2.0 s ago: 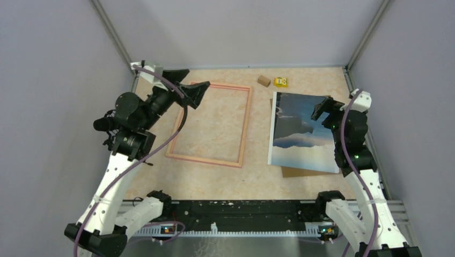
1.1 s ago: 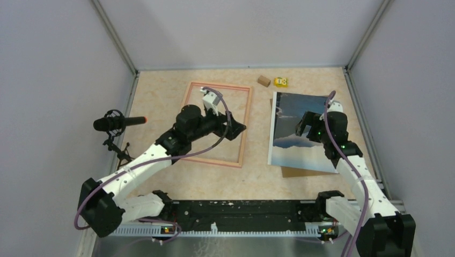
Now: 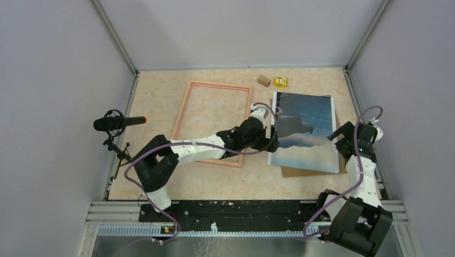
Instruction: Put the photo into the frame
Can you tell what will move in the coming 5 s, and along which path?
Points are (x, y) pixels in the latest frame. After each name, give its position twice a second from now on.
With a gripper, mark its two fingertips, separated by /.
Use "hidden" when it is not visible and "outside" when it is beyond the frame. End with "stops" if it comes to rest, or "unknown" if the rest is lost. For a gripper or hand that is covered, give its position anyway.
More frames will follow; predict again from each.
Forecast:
robot's left gripper: (261, 141)/(279, 145) (265, 152)/(281, 159) (271, 156)/(285, 162) (271, 159)/(286, 162) (273, 159)/(282, 158) (277, 158)/(279, 158) (272, 152)/(272, 152) (213, 138)/(213, 138) (196, 147)/(196, 147) stops
robot's right gripper: (333, 138)/(347, 154) (335, 143)/(347, 160) (334, 143)/(346, 160) (333, 141)/(345, 159) (332, 140)/(343, 157) (332, 139)/(343, 156) (326, 139)/(338, 155) (297, 135)/(311, 144) (273, 149)/(283, 156) (261, 144)/(268, 151) (257, 139)/(262, 147)

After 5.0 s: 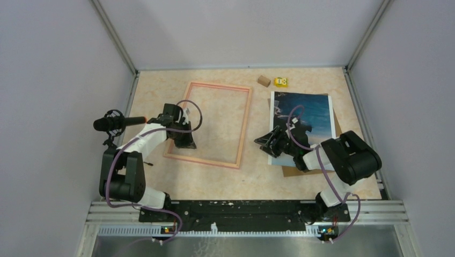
robot's left gripper: (195, 147)/(195, 147) (185, 143)/(200, 140) (181, 133)/(199, 131) (185, 117)/(203, 114) (186, 100)/(202, 94) (181, 99)/(198, 94) (180, 96)/(197, 92) stops
robot's right gripper: (255, 140)/(260, 146) (253, 136)/(253, 136) (247, 135)/(247, 135) (246, 134)/(246, 134) (246, 130)/(247, 130) (243, 125)/(243, 125) (238, 122)/(238, 122) (232, 112)/(232, 112) (227, 112)/(227, 112) (229, 118)/(229, 118) (230, 123)/(230, 123)

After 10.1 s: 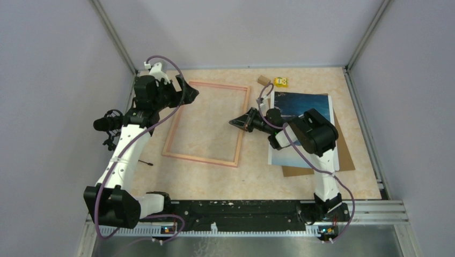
pink wooden picture frame: (209, 121) (209, 121) (209, 121) (209, 121) (208, 121) (204, 119) (200, 116) (199, 116) (199, 116) (199, 116) (204, 118)
robot's left gripper: (180, 95)/(197, 91) (180, 95)/(197, 91) (181, 95)/(197, 91) (181, 95)/(198, 91) (182, 96)/(198, 92) (182, 96)/(199, 92) (182, 96)/(199, 92) (184, 96)/(200, 92) (188, 98)/(203, 94) stops
robot's right gripper: (230, 121)/(230, 121) (230, 123)/(231, 124) (230, 121)/(235, 125) (238, 121)/(247, 125) (238, 131)/(241, 131) (236, 128)/(239, 128) (231, 124)/(236, 124) (242, 128)/(246, 128) (243, 133)/(255, 133) (226, 143)/(239, 143) (225, 144)/(236, 144)

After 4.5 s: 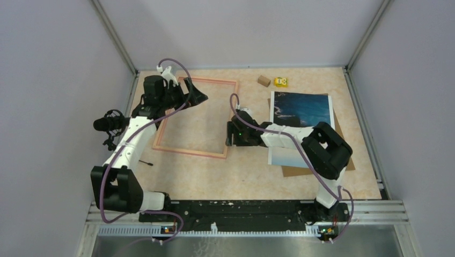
pink wooden picture frame: (199, 116) (204, 118) (210, 120) (223, 126) stops
robot's left gripper: (192, 101)/(206, 97) (189, 101)/(204, 97) (189, 106)/(205, 101) (188, 131)/(204, 123) (186, 126)/(201, 118) (186, 126)/(201, 118) (189, 123)/(204, 115) (193, 127)/(207, 119) (189, 123)/(204, 116) (195, 130)/(208, 121) (180, 126)/(196, 118)
robot's right gripper: (227, 143)/(239, 143) (225, 144)/(236, 144) (243, 150)/(254, 151) (260, 153)/(276, 154) (252, 127)/(262, 129) (248, 127)/(257, 129) (248, 126)/(256, 129) (245, 121)/(251, 124) (250, 124)/(260, 128) (250, 121)/(265, 126) (245, 105)/(259, 108)

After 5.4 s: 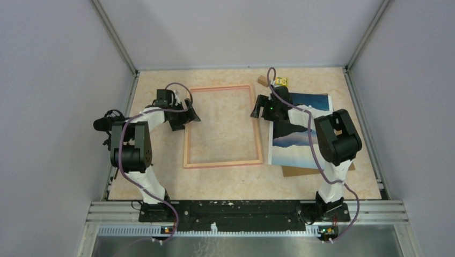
pink wooden picture frame: (223, 126) (230, 124) (227, 116) (227, 115) (226, 114) (225, 115) (225, 117) (227, 119) stops
robot's left gripper: (186, 128)/(200, 120) (196, 126)/(204, 118) (205, 112)/(209, 107) (205, 111)/(208, 106) (206, 108)/(207, 104) (205, 109)/(206, 105) (206, 112)/(207, 108) (206, 114)/(207, 110) stops
robot's right gripper: (251, 116)/(264, 118) (253, 113)/(263, 116) (249, 114)/(259, 118) (248, 115)/(258, 118) (245, 114)/(255, 119) (249, 117)/(260, 121) stops

